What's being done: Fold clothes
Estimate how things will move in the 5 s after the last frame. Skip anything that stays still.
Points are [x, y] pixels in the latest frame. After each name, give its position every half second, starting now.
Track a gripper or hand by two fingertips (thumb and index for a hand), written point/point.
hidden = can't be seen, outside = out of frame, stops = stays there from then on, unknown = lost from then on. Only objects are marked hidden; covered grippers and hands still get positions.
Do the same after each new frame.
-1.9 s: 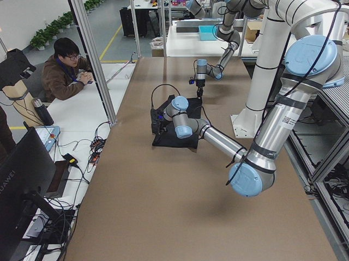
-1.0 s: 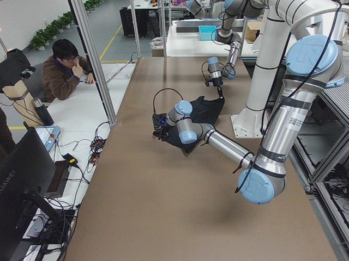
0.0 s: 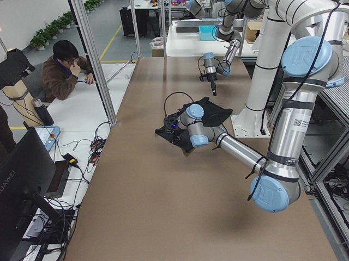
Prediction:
black garment: [193, 123] [193, 123] [193, 123] [193, 123] [193, 123] [193, 123] [193, 122] [187, 122] [182, 121] [179, 122] [176, 123]
left gripper: [171, 142]/[175, 144] [189, 144]/[193, 145] [189, 147]/[193, 148] [189, 151]/[193, 151] [190, 154]/[194, 155] [190, 152]/[193, 152] [190, 149]/[192, 149] [170, 138]/[171, 139] [152, 129]/[153, 130] [149, 127]/[151, 127] [146, 125]/[149, 125]
right gripper: [214, 96]/[216, 95] [205, 93]/[208, 93] [204, 93]/[207, 93] [204, 93]/[207, 93] [203, 92]/[206, 92] [203, 92]/[206, 92] [202, 92]/[205, 92] [200, 92]/[203, 92] [198, 91]/[201, 91] [195, 90]/[198, 91] [192, 90]/[195, 91]
hand on the left: [74, 64]/[76, 60] [74, 64]/[77, 61] [79, 68]/[82, 67] [84, 71]/[88, 72] [90, 75]/[94, 77] stops
hand on the right: [86, 78]/[88, 84] [83, 58]/[82, 54] outside outside outside outside outside outside outside outside outside

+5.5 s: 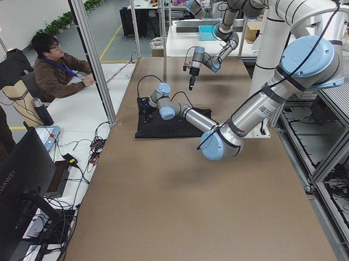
left gripper: [144, 122]/[147, 123] [149, 126]/[153, 127] [154, 130]/[158, 130] [156, 132]/[159, 132] stops
right gripper: [189, 90]/[192, 90] [185, 94]/[188, 94] [181, 98]/[184, 98] [175, 101]/[178, 102] [170, 105]/[173, 106] stops

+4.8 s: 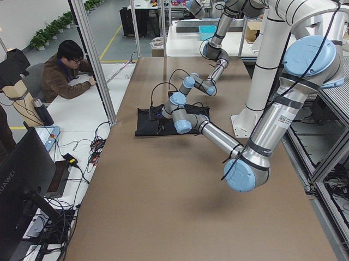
right gripper: [170, 105]/[171, 106] [170, 104]/[172, 105] [171, 103]/[173, 104] [170, 100]/[172, 101] [168, 97]/[171, 98] [167, 95]/[170, 95] [173, 96]/[176, 96] [177, 99]/[180, 100] [179, 100]/[181, 100] stops

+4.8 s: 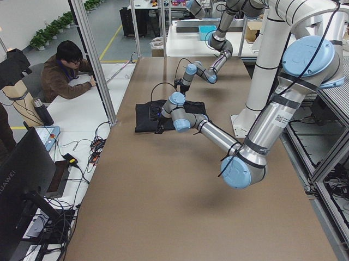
right gripper: [181, 101]/[182, 102] [180, 101]/[182, 101] [180, 100]/[182, 101] [182, 97]/[184, 97] [183, 92]/[185, 92] [185, 92]/[187, 92] [187, 95]/[190, 95] [189, 98]/[192, 99] [192, 100]/[195, 101] [196, 103]/[198, 103] [197, 104]/[199, 104]

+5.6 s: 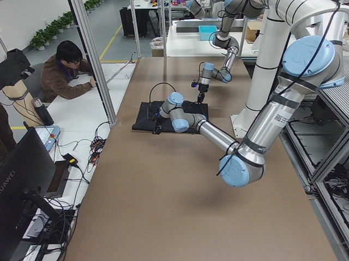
black garment: [172, 117] [172, 117] [172, 117] [172, 117] [172, 117] [172, 117] [172, 116] [178, 115] [184, 113] [187, 112] [181, 112]
left gripper: [153, 134]/[156, 134] [172, 133]/[176, 134] [192, 132]/[195, 133] [209, 131]/[212, 132] [209, 133]/[212, 134] [209, 132]/[211, 133] [209, 129]/[211, 130] [213, 122]/[215, 123] [218, 114]/[220, 115] [217, 111]/[219, 111] [200, 110]/[202, 110]
right gripper: [198, 105]/[200, 105] [197, 104]/[199, 105] [197, 104]/[199, 104] [196, 103]/[198, 104] [196, 104]/[198, 105] [196, 104]/[198, 105] [196, 104]/[198, 104] [202, 99]/[203, 99] [209, 93]/[211, 93] [209, 90]/[211, 90] [197, 89]/[199, 89]

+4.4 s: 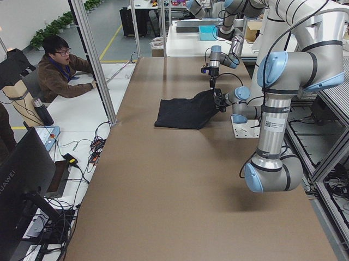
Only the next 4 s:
black garment: [188, 111] [182, 112] [177, 113] stops
left gripper: [220, 111]/[222, 111] [203, 110]/[205, 110] [188, 109]/[189, 110] [183, 115]/[184, 115] [177, 119]/[179, 119] [171, 121]/[173, 122] [165, 123]/[167, 124] [152, 135]/[154, 136] [133, 155]/[137, 156]
right gripper: [212, 90]/[213, 90] [200, 89]/[201, 89] [188, 89]/[190, 89] [180, 93]/[182, 94] [176, 96]/[178, 96] [177, 97]/[179, 97] [178, 97]/[180, 98] [174, 90]/[176, 91] [166, 78]/[168, 78]

